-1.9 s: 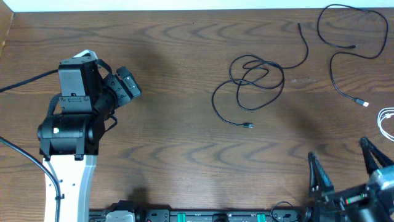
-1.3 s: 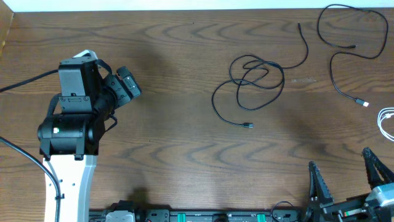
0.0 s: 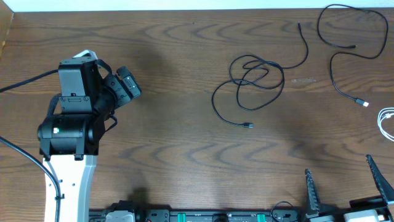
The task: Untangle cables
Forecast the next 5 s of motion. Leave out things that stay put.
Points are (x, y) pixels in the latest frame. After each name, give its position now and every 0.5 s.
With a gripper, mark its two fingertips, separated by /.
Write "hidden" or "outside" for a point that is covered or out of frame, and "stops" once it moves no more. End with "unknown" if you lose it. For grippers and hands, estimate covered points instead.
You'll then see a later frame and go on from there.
robot's left gripper: (100, 92)/(132, 76) (100, 92)/(132, 76) (100, 92)/(132, 76) (100, 92)/(132, 76) (100, 92)/(132, 76) (100, 92)/(132, 76) (100, 92)/(132, 76) (100, 92)/(132, 76) (100, 92)/(132, 76) (100, 92)/(132, 76) (98, 105)/(135, 95)
robot's right gripper: (308, 167)/(364, 154) (305, 161)/(357, 147) (303, 149)/(351, 135) (307, 121)/(346, 117) (317, 117)/(348, 122) (319, 120)/(346, 130) (311, 120)/(339, 128) stops

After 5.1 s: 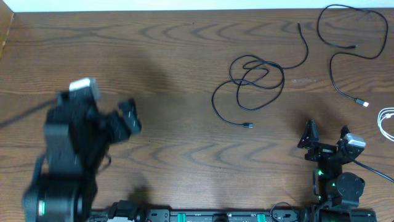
robot's left gripper: (96, 111)/(133, 101) (96, 136)/(131, 129) (106, 129)/(140, 126) (109, 126)/(143, 126) stops

